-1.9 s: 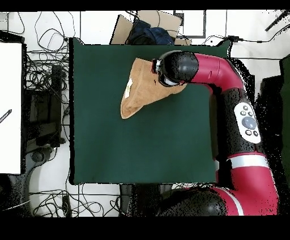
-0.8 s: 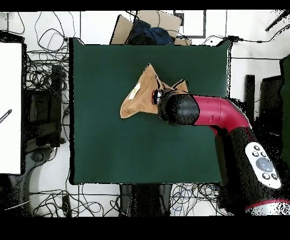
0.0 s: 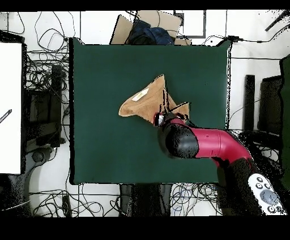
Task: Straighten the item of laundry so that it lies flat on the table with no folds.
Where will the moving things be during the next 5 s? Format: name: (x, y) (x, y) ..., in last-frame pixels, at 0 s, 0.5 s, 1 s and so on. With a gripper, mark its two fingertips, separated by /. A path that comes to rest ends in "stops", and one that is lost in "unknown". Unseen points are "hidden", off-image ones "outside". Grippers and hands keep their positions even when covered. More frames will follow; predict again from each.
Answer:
tan towel: (157, 105) (159, 110) (162, 116) (165, 121) (164, 116) (167, 113) (169, 113) stops
gripper: (166, 112)/(166, 112) (167, 119)/(167, 119) (170, 125)/(170, 125) (171, 128)/(171, 128) (171, 124)/(171, 124) (165, 107)/(165, 107) (162, 103)/(162, 103) (158, 97)/(167, 97) (155, 95)/(165, 95) (151, 98)/(162, 98) (152, 96)/(163, 95)

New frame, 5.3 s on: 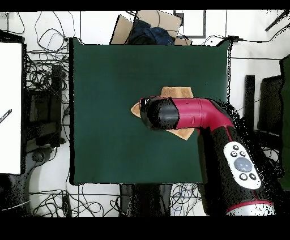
gripper: (151, 102)/(160, 101) (148, 106)/(157, 105) (148, 107)/(157, 106) (148, 108)/(158, 107) (145, 113)/(154, 112) (143, 118)/(152, 117) (141, 115)/(150, 113) (136, 108)/(145, 107) (133, 109)/(141, 108) (132, 113)/(140, 112) (131, 112)/(140, 111)

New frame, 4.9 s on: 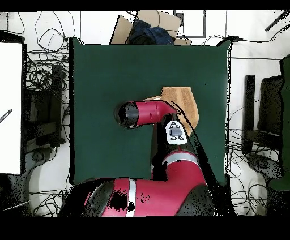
tan towel: (170, 111) (170, 111) (170, 111) (170, 111) (169, 111) (163, 112) (148, 118) (130, 129) (117, 137) (114, 133) (120, 130)
gripper: (131, 112)/(140, 112) (131, 112)/(140, 111) (131, 111)/(139, 110) (136, 110)/(136, 110) (136, 110)/(136, 110) (130, 116)/(130, 116) (116, 128)/(116, 128) (102, 143)/(102, 143) (96, 148)/(96, 148) (95, 146)/(95, 146) (107, 136)/(117, 139)

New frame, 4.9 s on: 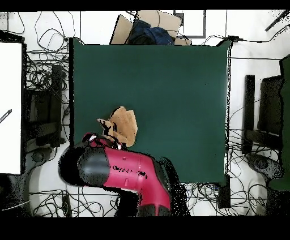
tan towel: (119, 130) (126, 128) (132, 128) (134, 128) stops
gripper: (109, 137)/(113, 138) (108, 134)/(119, 138) (105, 129)/(116, 132) (111, 115)/(121, 118) (111, 114)/(120, 116) (131, 111)/(141, 114) (134, 112)/(144, 116) (132, 114)/(141, 118) (132, 117)/(141, 120) (132, 118)/(141, 121) (126, 116)/(135, 118)

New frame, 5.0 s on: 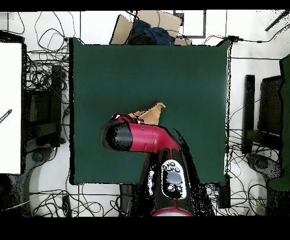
gripper: (126, 116)/(135, 118) (129, 116)/(138, 118) (137, 119)/(145, 121) (138, 121)/(146, 124) (139, 120)/(145, 121) (142, 118)/(142, 118) (137, 117)/(145, 119) (135, 117)/(144, 119) (133, 117)/(141, 119) (133, 117)/(141, 119) (135, 117)/(138, 118)

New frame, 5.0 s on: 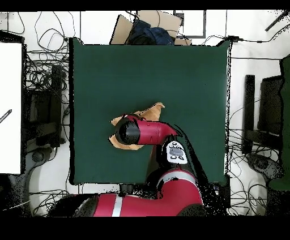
tan towel: (135, 128) (135, 128) (134, 126) (136, 123) (139, 122) (142, 121) (139, 122) (138, 119) (139, 116) (145, 110) (154, 105)
gripper: (135, 117)/(138, 118) (136, 118)/(136, 118) (132, 116)/(132, 116) (137, 113)/(137, 113) (151, 123)/(151, 123) (160, 125)/(160, 125) (150, 124)/(150, 124) (153, 126)/(153, 126) (156, 121)/(156, 121) (160, 112)/(160, 112) (163, 110)/(163, 110)

